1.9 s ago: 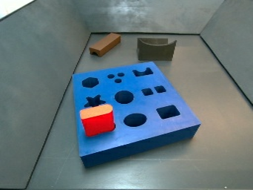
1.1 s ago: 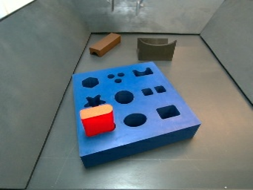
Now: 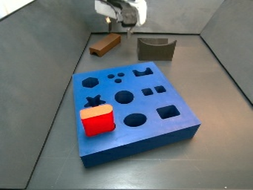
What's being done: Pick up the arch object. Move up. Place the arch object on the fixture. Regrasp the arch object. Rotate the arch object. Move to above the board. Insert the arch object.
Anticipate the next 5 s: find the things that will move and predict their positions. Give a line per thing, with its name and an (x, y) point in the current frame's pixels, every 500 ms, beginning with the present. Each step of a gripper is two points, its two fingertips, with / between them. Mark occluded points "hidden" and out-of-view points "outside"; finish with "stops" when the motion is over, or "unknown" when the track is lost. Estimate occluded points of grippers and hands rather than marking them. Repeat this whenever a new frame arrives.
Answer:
brown arch block: (105, 44) (105, 44) (105, 44) (106, 44) (106, 40) (105, 31) (104, 19) (103, 4) (108, 2) (131, 14) (151, 24)
gripper: (128, 39)/(111, 33) (122, 44)/(107, 38) (119, 41)/(111, 39) (120, 42)/(113, 40) (121, 40)/(114, 37) (120, 29)/(113, 27) (121, 19)/(113, 17) (121, 4)/(112, 3) (124, 2)/(115, 1) (139, 13)/(128, 13) (154, 19)/(143, 20)

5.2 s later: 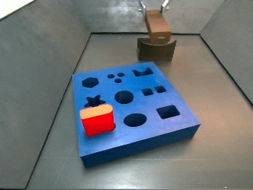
brown arch block: (157, 26) (163, 1) (163, 0) (162, 11) (161, 22) (160, 33) (159, 38) stops
gripper: (159, 20)/(148, 21) (165, 4)/(153, 5) (164, 2)/(152, 3) (163, 7)/(152, 6) (161, 28)/(151, 28) (160, 46)/(150, 45) (168, 44)/(146, 43) (171, 27)/(148, 27) (178, 12)/(152, 10) outside outside

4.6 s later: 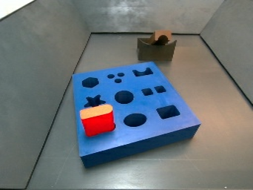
brown arch block: (159, 40) (159, 40) (159, 40) (159, 40) (159, 40) (158, 40) (158, 40) (156, 39) (151, 27) (140, 8) (124, 4)
gripper: outside outside outside outside outside outside (177, 19)/(150, 19) (173, 38)/(148, 38) (160, 26)/(149, 27) (147, 0)/(135, 1) outside

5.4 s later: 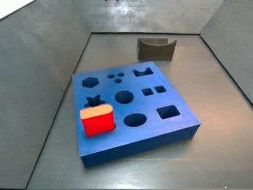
brown arch block: (111, 0) (112, 2) (112, 4) (111, 6) (111, 6) (111, 6) (110, 6) (111, 5) (111, 5) (111, 5) (111, 15)

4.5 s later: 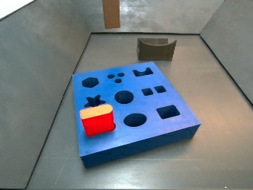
brown arch block: (111, 5) (111, 15) (111, 25) (111, 33) stops
gripper: outside outside (104, 7)/(117, 7) (106, 24)/(117, 25) (106, 25)/(118, 25) (101, 25)/(123, 25) (98, 10)/(125, 9) (96, 4)/(123, 2) (97, 5)/(121, 1) (100, 7)/(118, 0) (105, 7)/outside

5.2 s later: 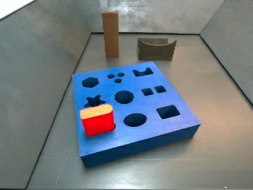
brown arch block: (111, 35) (111, 35) (111, 35) (111, 35) (111, 35) (111, 35) (111, 35) (110, 35) (113, 21) (114, 5) (113, 2)
gripper: (107, 7)/outside (112, 7)/outside (117, 7)/outside (120, 6)/(100, 1) (123, 4)/(97, 2) (124, 3)/(96, 3) (123, 17)/(97, 16) (116, 28)/(105, 28) (119, 13)/(106, 13) outside outside

